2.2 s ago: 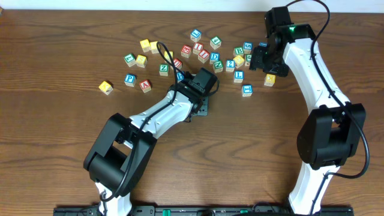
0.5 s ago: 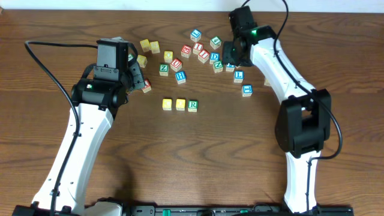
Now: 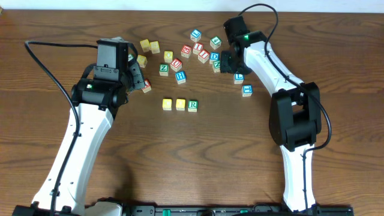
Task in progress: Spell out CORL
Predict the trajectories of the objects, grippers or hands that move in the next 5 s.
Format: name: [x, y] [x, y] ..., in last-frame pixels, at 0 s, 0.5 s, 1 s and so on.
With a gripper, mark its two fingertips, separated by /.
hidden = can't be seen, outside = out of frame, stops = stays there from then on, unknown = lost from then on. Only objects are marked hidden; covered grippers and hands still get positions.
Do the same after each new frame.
blue L letter block: [238, 78] [239, 79] [239, 79] [238, 79] [237, 78] [231, 77] [214, 97] [209, 103] [207, 106] stops
robot's right gripper: [225, 69]/[237, 70] [225, 68]/[238, 69] [232, 72]/[246, 73] [233, 77]/[242, 77] [236, 77]/[241, 77] [225, 78]/[231, 78] [210, 95]/[215, 95] [205, 102]/[210, 102] [203, 105]/[209, 105] stops

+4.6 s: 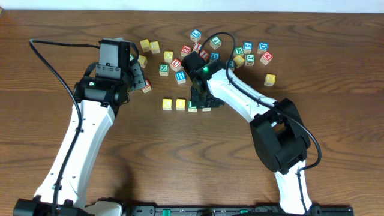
yellow C letter block: [167, 104] [167, 104] [167, 104] [167, 104] [167, 104] [167, 104] [170, 105] [172, 105] [174, 106] stops
robot's left gripper: [122, 75]/[136, 72] [122, 75]/[136, 72] [128, 81]/[140, 79] [150, 101]/[151, 101] [150, 100]/[151, 100] [156, 103]/[157, 103] [162, 103]/[163, 103] [169, 105]/[169, 105] stops
robot's right gripper: [203, 104]/[210, 104] [202, 104]/[211, 103] [216, 88]/[224, 88] [224, 102]/[224, 102] [218, 108]/[218, 108] [217, 109]/[217, 109] [215, 108]/[215, 108] [214, 107]/[214, 107] [211, 106]/[211, 106] stops

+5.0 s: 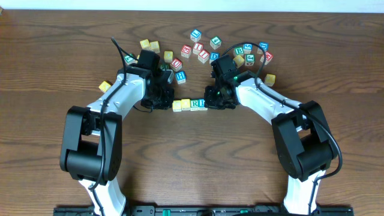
robot's left gripper: [170, 105]/[171, 105] [170, 105]/[171, 105] [167, 104]/[167, 104] [151, 93]/[152, 93] [78, 61]/[109, 58] [71, 69]/[109, 64] stops
robot's right gripper: [209, 104]/[209, 104] [209, 105]/[209, 105] [211, 106]/[212, 106] [220, 100]/[221, 100] [240, 75]/[248, 75] [253, 71]/[287, 71] [259, 70]/[295, 72] [291, 68]/[328, 73] [290, 111]/[322, 114] [282, 121]/[312, 123] [282, 121]/[312, 123]

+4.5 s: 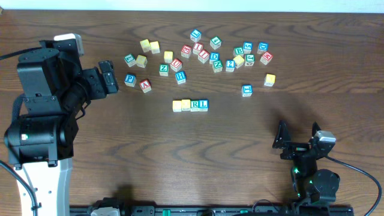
robot's left gripper: [71, 69]/[110, 65] [71, 69]/[110, 65] [71, 69]/[110, 65] [84, 92]/[119, 88] [89, 107]/[122, 103] [93, 120]/[125, 117] [95, 125]/[127, 122] [92, 125]/[124, 121] stops

